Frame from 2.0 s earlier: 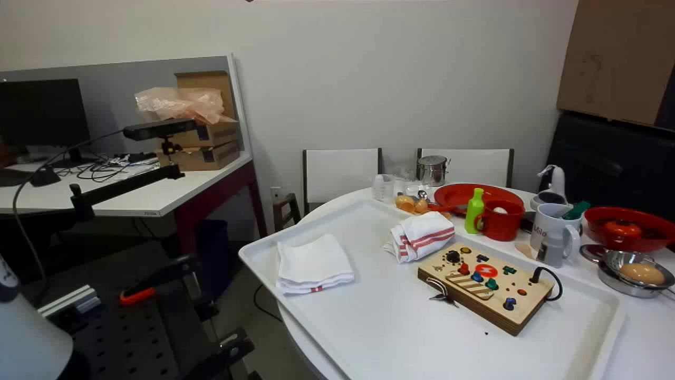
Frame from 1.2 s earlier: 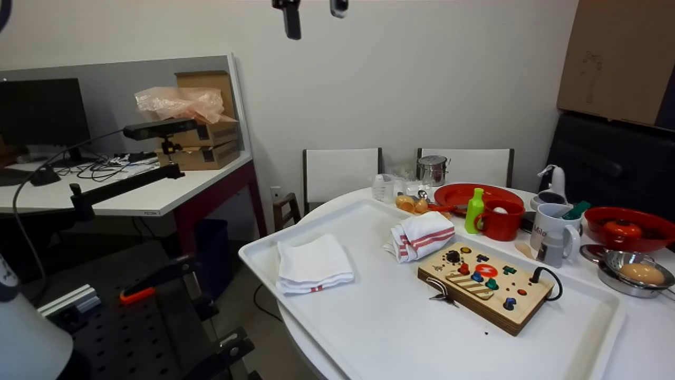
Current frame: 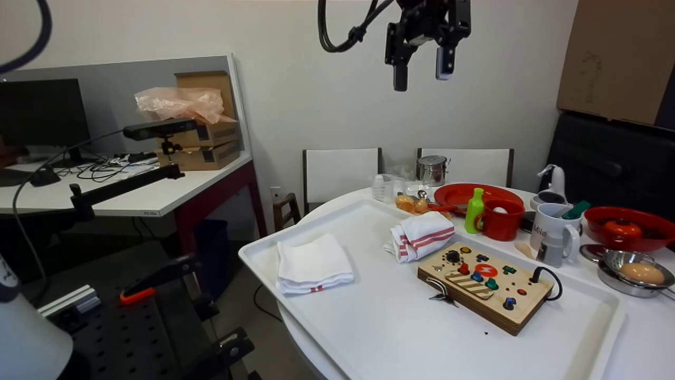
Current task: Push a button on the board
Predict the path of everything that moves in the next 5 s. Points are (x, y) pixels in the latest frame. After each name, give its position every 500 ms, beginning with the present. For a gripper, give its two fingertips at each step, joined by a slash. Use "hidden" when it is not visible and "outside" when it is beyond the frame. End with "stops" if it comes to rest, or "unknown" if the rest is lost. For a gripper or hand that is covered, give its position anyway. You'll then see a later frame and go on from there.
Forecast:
gripper: (445, 81)/(404, 93) (441, 88)/(402, 98) (469, 130)/(430, 132) (490, 167)/(452, 163) (482, 180)/(448, 174) (482, 184)/(447, 178) (475, 184)/(438, 176) (471, 205)/(433, 195) (459, 207)/(438, 201) (454, 210)/(453, 209) (457, 215)/(456, 215)

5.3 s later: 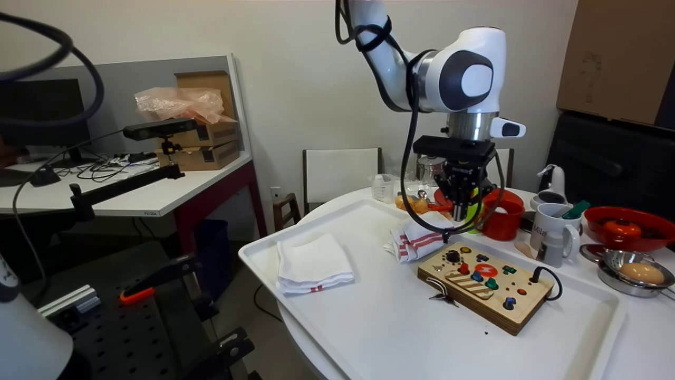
gripper: (459, 220)/(459, 220) (460, 231)/(460, 231) (462, 242)/(461, 241) (469, 238)/(468, 238) (469, 244)/(469, 244) (471, 248)/(471, 248) (471, 248)/(471, 248) (474, 243)/(473, 243) (472, 244)/(472, 244) (468, 239)/(468, 239) (466, 240)/(466, 240)

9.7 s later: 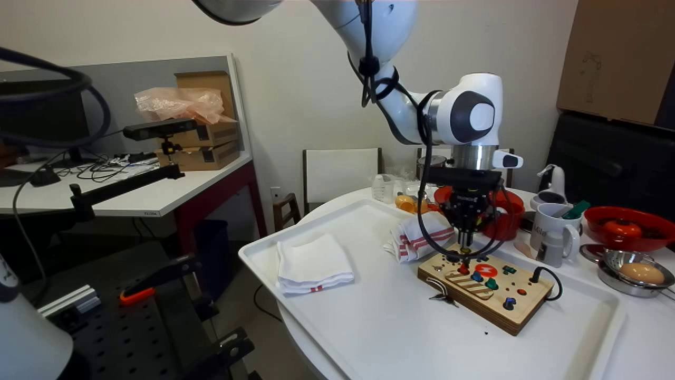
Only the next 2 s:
gripper: (466, 247)/(465, 247) (466, 248)/(466, 248) (468, 248)/(467, 248) (474, 227)/(474, 226) (479, 194)/(478, 194)

